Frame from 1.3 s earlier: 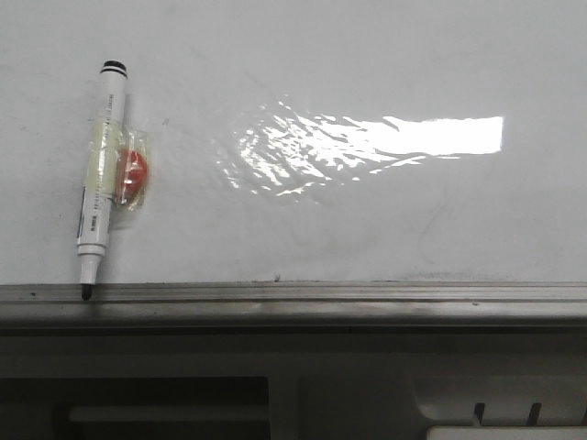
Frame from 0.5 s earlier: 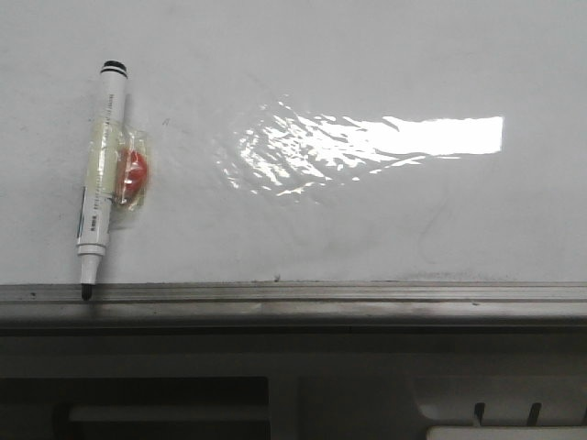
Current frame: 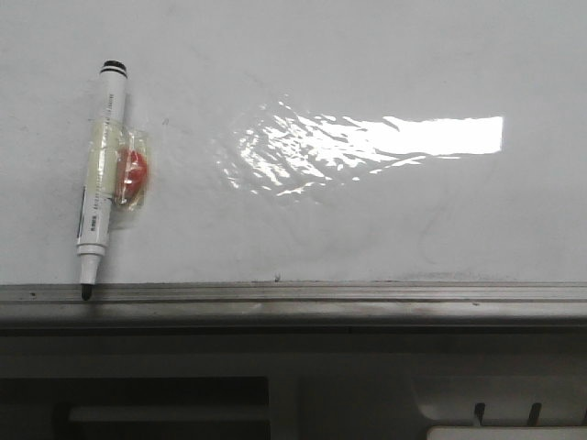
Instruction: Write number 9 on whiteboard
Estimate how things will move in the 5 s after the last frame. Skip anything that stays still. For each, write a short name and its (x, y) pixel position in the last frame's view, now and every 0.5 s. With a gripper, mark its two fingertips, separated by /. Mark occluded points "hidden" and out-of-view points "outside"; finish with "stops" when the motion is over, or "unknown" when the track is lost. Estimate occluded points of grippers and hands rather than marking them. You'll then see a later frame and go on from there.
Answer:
white marker with taped red magnet: (105, 175) (105, 175) (105, 175) (105, 175) (105, 175) (105, 175) (105, 175) (105, 175) (108, 173) (117, 155) (136, 92)
left gripper: outside outside outside outside outside outside outside (78, 195)/(32, 212) (109, 208)/(77, 215) (130, 202)/(106, 196) (138, 151)/(108, 119)

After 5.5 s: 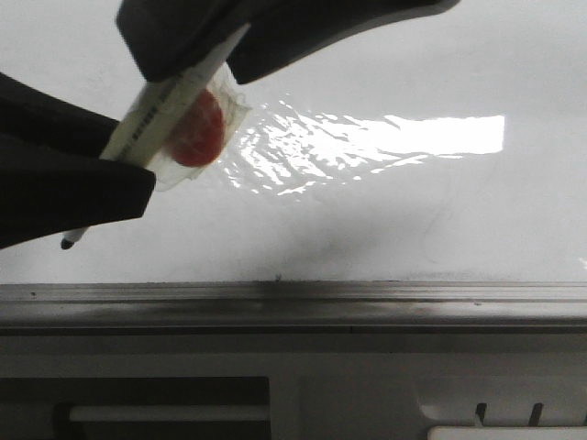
white marker with taped red magnet: (160, 127) (176, 138) (193, 149) (249, 25) (269, 12) (268, 53) (275, 20) (290, 130) (250, 141) (195, 119) (150, 115)
left gripper: (149, 193)/(123, 147) (105, 116)/(64, 99) (62, 38)/(5, 50) outside outside outside outside outside outside outside (137, 183)/(111, 148)
right gripper: (142, 60)/(235, 69) (169, 72)/(240, 80) (195, 85)/(246, 92) outside outside (274, 3)/(309, 14) outside (294, 106)/(335, 119) (250, 79)/(296, 97) (195, 46)/(247, 68) (154, 30)/(226, 58)

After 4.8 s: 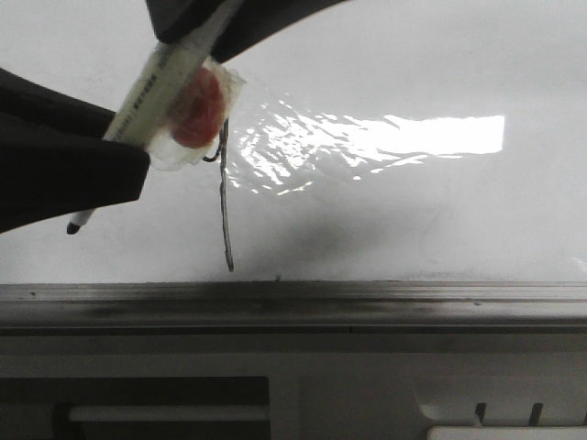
white marker with taped red magnet: (162, 105) (131, 130) (99, 156) (67, 181) (63, 194) stops
left gripper: (144, 176)/(119, 136) (126, 192)/(98, 167) (108, 209)/(78, 198) (90, 225)/(57, 229) (107, 201)/(44, 240) (64, 122)/(6, 181) outside outside outside outside outside
right gripper: (161, 26)/(218, 51) (144, 36)/(238, 67) (126, 46)/(257, 83) (108, 57)/(277, 99) (127, 63)/(274, 98) (227, 61)/(283, 77) (376, 18)/(389, 33) outside outside outside outside

